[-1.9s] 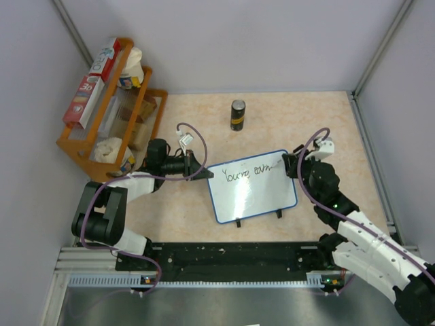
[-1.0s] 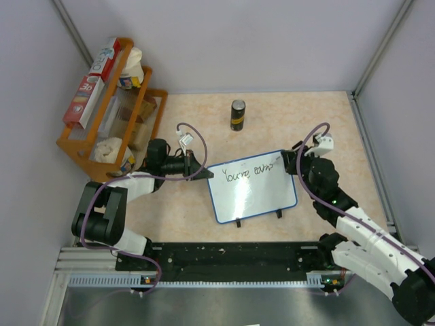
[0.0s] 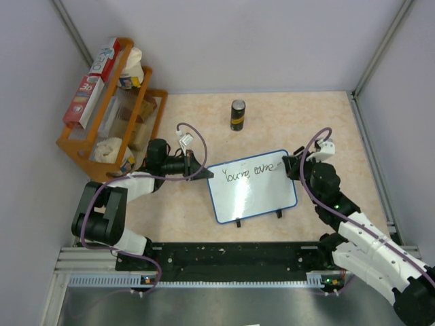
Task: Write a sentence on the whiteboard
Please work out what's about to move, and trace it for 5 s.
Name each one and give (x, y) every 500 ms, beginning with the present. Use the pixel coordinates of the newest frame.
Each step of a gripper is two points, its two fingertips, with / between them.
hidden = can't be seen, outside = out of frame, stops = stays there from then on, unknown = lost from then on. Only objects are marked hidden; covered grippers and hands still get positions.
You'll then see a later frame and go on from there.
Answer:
white marker with black cap: (287, 158) (290, 156) (293, 154) (291, 154) (291, 157) (292, 158) (294, 151) (295, 145) (292, 149) (293, 153) (293, 156)
robot's right gripper: (286, 156)/(287, 156) (288, 156)/(289, 156) (293, 152)/(294, 152) (290, 152)/(291, 152) (290, 156)/(291, 156) (291, 156)/(292, 156) (293, 149)/(294, 149) (293, 143)/(294, 143) (291, 147)/(292, 147) (291, 153)/(292, 153) (292, 155)/(292, 155)

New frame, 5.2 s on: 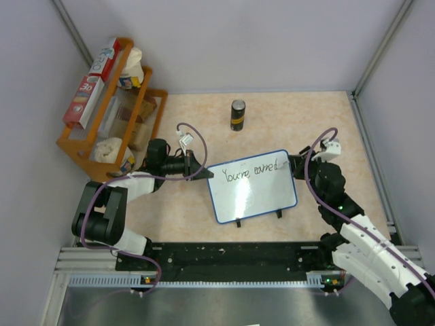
white marker with black cap: (293, 158) (297, 156) (299, 150) (288, 155) (268, 163) (262, 168) (262, 169) (264, 170) (266, 171) (259, 176) (254, 177)
robot's right gripper: (292, 156)/(293, 156) (295, 155)/(296, 155) (297, 148)/(298, 148) (284, 154)/(285, 154) (263, 163)/(264, 163) (258, 167)/(259, 167) (259, 168)/(260, 167) (261, 169)/(261, 169) (264, 168)/(265, 167) (255, 175)/(256, 174) (252, 175)/(252, 175)

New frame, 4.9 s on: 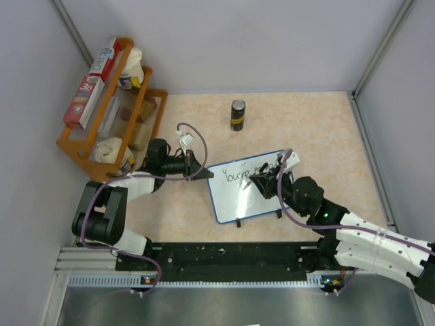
white marker with black cap: (255, 177) (249, 180) (243, 184) (242, 183) (241, 183) (241, 181) (240, 181) (240, 180) (240, 180) (242, 184) (245, 186)
robot's right gripper: (252, 175)/(253, 175) (250, 175)/(251, 175) (239, 182)/(240, 182) (234, 183)/(235, 182) (234, 182)/(235, 181) (240, 178)/(241, 178) (242, 176)/(243, 175) (238, 178)/(239, 177) (238, 178)/(239, 177) (239, 181)/(240, 181) (242, 184)/(242, 184)

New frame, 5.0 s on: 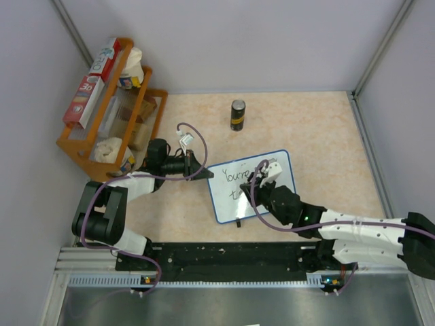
white marker with black cap: (245, 186) (248, 181) (249, 175) (248, 179) (248, 182) (249, 181) (250, 178) (252, 177) (253, 182) (256, 178) (256, 175)
robot's right gripper: (242, 184)/(243, 184) (246, 177)/(247, 177) (246, 172)/(247, 172) (246, 175)/(247, 175) (246, 181)/(247, 181) (247, 180)/(248, 180) (249, 176)/(250, 176) (250, 175)/(251, 175) (251, 181)/(251, 181) (254, 175)/(255, 175) (254, 173)/(255, 173)

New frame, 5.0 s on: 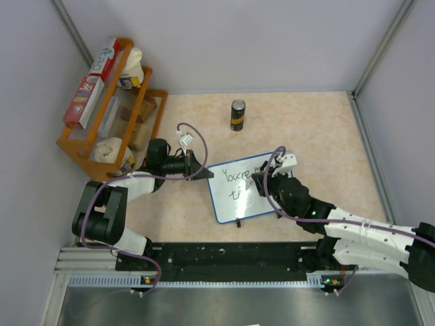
white marker with black cap: (256, 175) (257, 179) (259, 177) (258, 173) (259, 171) (262, 175) (262, 176) (261, 177) (263, 179) (259, 180) (268, 175)
robot's right gripper: (254, 173)/(255, 173) (255, 178)/(256, 178) (256, 175)/(257, 175) (256, 171)/(257, 171) (257, 169)/(258, 168) (260, 172)/(261, 172) (260, 174)/(261, 174) (259, 176)/(260, 175) (261, 178)/(262, 178) (257, 179)/(258, 179) (263, 173)/(264, 173)

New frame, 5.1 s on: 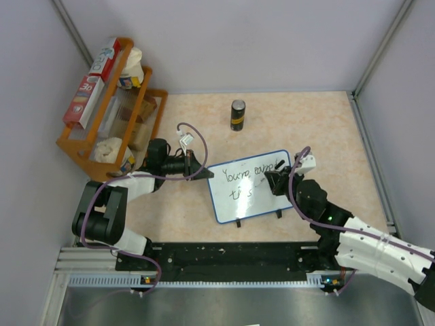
white marker with black cap: (271, 173) (273, 173) (273, 175) (274, 178) (274, 175) (276, 174) (277, 176) (277, 174) (278, 171) (280, 169) (281, 168)
robot's right gripper: (267, 171)/(268, 171) (271, 170)/(272, 170) (271, 173)/(272, 173) (272, 177)/(273, 177) (272, 173)/(273, 173) (274, 171)/(275, 171) (275, 175)/(276, 175) (275, 173)/(276, 173) (276, 168)/(277, 168) (280, 165)/(281, 165) (279, 169)/(280, 169)

